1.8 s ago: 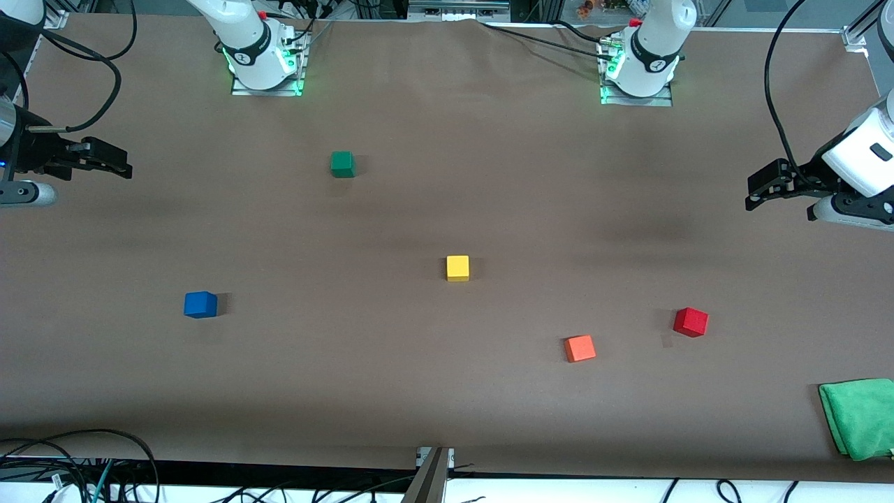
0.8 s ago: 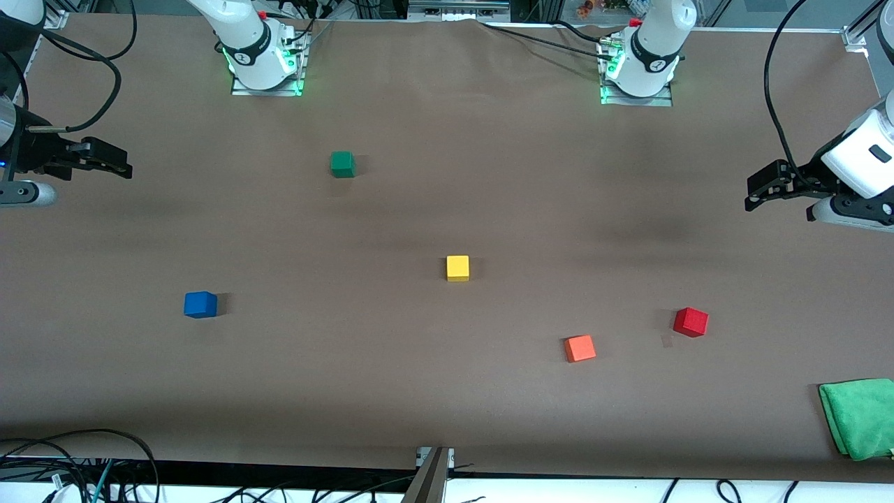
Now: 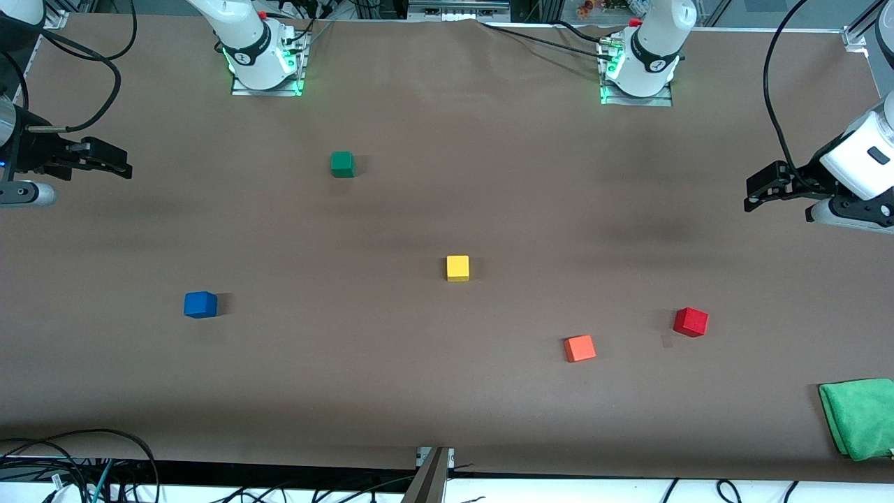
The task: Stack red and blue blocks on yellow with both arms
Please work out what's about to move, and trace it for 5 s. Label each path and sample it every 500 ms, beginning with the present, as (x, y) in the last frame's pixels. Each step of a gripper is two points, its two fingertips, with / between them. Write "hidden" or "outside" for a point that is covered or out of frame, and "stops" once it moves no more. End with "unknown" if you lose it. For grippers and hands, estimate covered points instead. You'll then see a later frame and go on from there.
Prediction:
robot's left gripper: (746, 207)/(803, 216) (746, 207)/(803, 216) (738, 226)/(793, 234) (746, 262)/(799, 270) (738, 289)/(788, 298) (729, 301)/(777, 308) (717, 297)/(763, 303) (715, 297)/(760, 303) (704, 313)/(748, 318) (707, 324)/(748, 329) (693, 338)/(734, 343)

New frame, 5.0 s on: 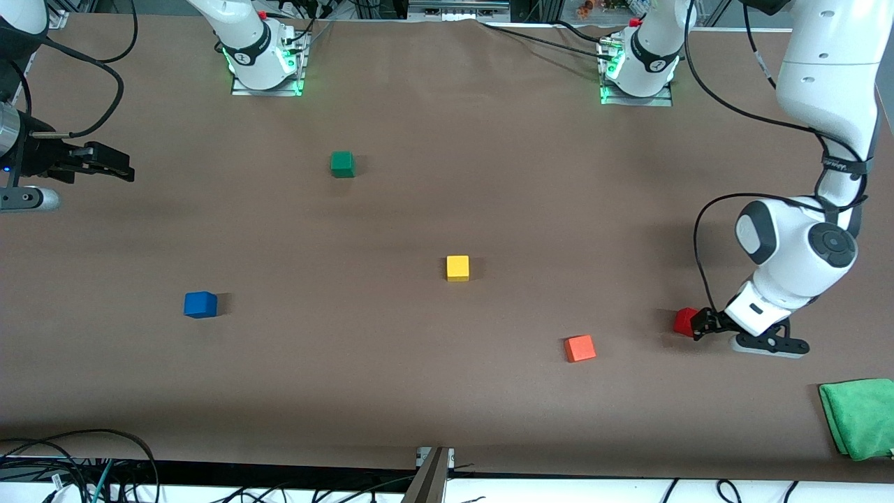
robot's left gripper: (695, 338)/(736, 342) (678, 337)/(718, 339) (667, 303)/(705, 306) (687, 318)/(726, 323) (680, 319)/(719, 325) (680, 320)/(718, 327) (677, 327)/(715, 333) (687, 335)/(709, 339) (689, 336)/(711, 340) (689, 335)/(711, 338) (691, 327)/(714, 329)
robot's right gripper: (75, 178)/(129, 176) (75, 178)/(129, 176) (74, 178)/(129, 176) (74, 178)/(129, 176) (75, 179)/(130, 177) (75, 180)/(130, 178) (80, 183)/(134, 182) (82, 188)/(136, 187) (91, 201)/(143, 200) (91, 216)/(141, 216) (87, 220)/(137, 220)

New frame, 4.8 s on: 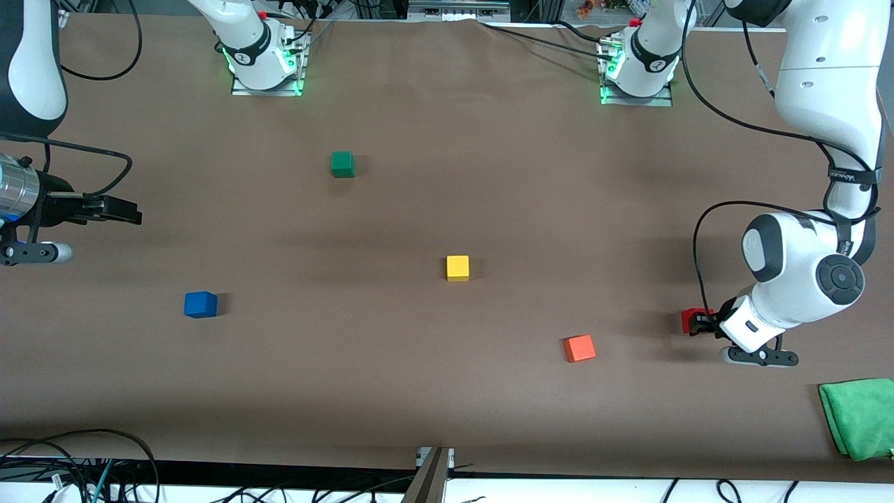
red block: (696, 321) (687, 313) (646, 297) (603, 281) hidden hidden hidden hidden hidden hidden hidden
robot's left gripper: (691, 332)/(714, 333) (683, 324)/(706, 324) (640, 309)/(662, 307) (598, 294)/(622, 289) (545, 270)/(568, 262) (514, 254)/(535, 244) (497, 267)/(517, 256) (481, 248)/(503, 241) (462, 247)/(485, 242) (476, 259)/(498, 256) (486, 265)/(509, 262)
robot's right gripper: (87, 219)/(137, 219) (92, 231)/(141, 231) (121, 264)/(166, 262) (147, 286)/(188, 284) (156, 298)/(195, 295) (165, 307)/(203, 304) (175, 306)/(212, 303) (183, 305)/(210, 303) (186, 306)/(207, 305) (182, 311)/(204, 309) (179, 313)/(201, 311)

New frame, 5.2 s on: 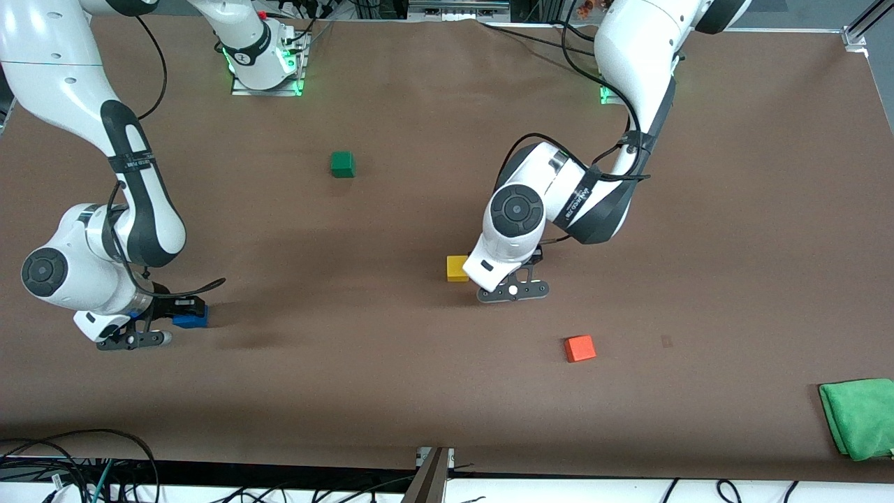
robot's left gripper: (489, 267)/(513, 265) (491, 267)/(514, 266) (496, 272)/(519, 273) (480, 262)/(504, 262) (468, 268)/(492, 267) (465, 269)/(488, 267) (454, 268)/(477, 265) (462, 279)/(484, 276) (459, 278)/(481, 275) (451, 270)/(473, 267) (450, 268)/(472, 265)

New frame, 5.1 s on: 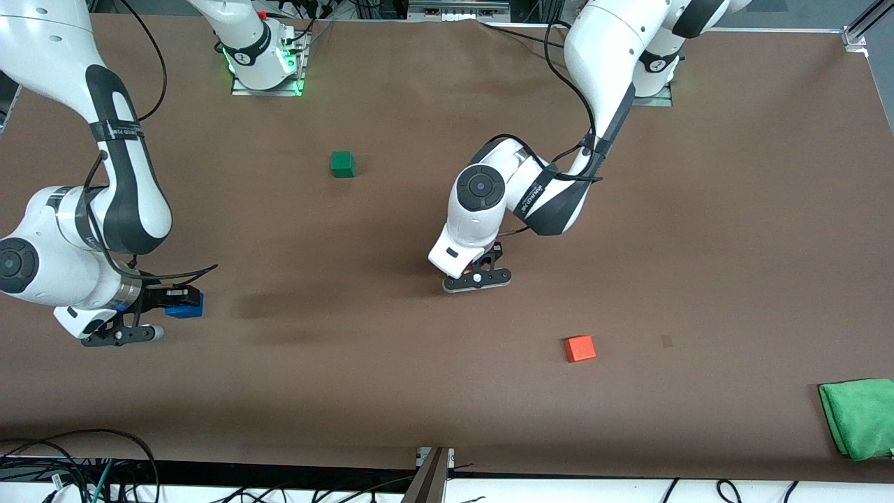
blue block: (184, 305) (184, 305) (183, 302) (182, 300) (188, 296) (218, 291) (260, 283) (327, 265) (386, 250) (426, 244) (447, 245)
robot's left gripper: (451, 269)/(473, 266) (454, 271)/(476, 268) (452, 269)/(474, 266) (449, 270)/(478, 266) (447, 268)/(487, 261) (462, 231)/(506, 225) (661, 242)/(716, 248) (673, 242)/(728, 250) (729, 219)/(785, 229) (755, 226)/(809, 238) (742, 240)/(794, 251)
robot's right gripper: (171, 304)/(195, 302) (172, 304)/(195, 302) (171, 301)/(195, 299) (167, 299)/(191, 298) (173, 295)/(198, 294) (204, 291)/(229, 290) (245, 283)/(270, 284) (320, 261)/(344, 262) (377, 245)/(401, 248) (411, 240)/(435, 243) (436, 247)/(460, 250)

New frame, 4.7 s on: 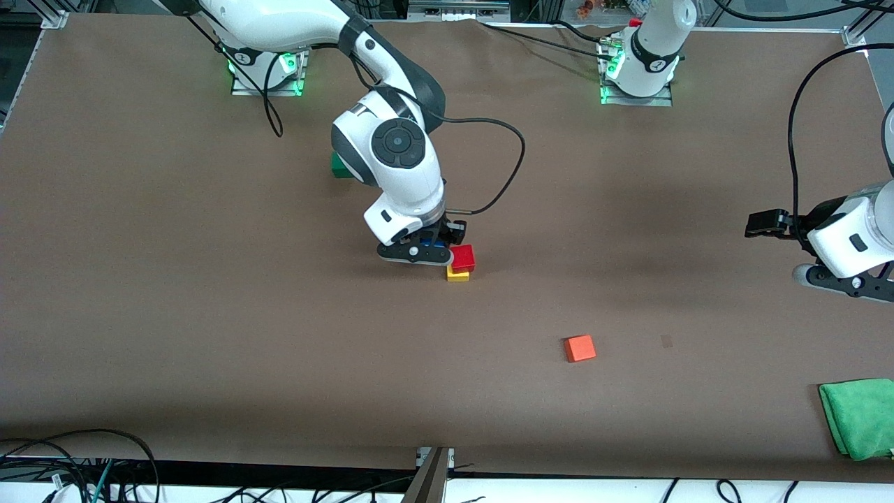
blue block: (439, 243) (455, 247) (459, 249) stops
robot's left gripper: (748, 232)/(801, 243) (744, 240)/(794, 251) (771, 238)/(819, 251) (700, 245)/(748, 254) (679, 238)/(728, 246) (701, 208)/(752, 215) (720, 177)/(775, 184) (742, 150)/(799, 157) (777, 158)/(834, 168) (736, 167)/(793, 174) (726, 182)/(782, 189)
robot's right gripper: (421, 244)/(446, 247) (443, 248)/(467, 250) (446, 255)/(470, 257) (448, 254)/(471, 256) (447, 253)/(471, 255) (443, 251)/(476, 254) (420, 251)/(462, 255) (287, 276)/(337, 269) (156, 264)/(212, 258) (100, 200)/(159, 199) (74, 169)/(136, 170)

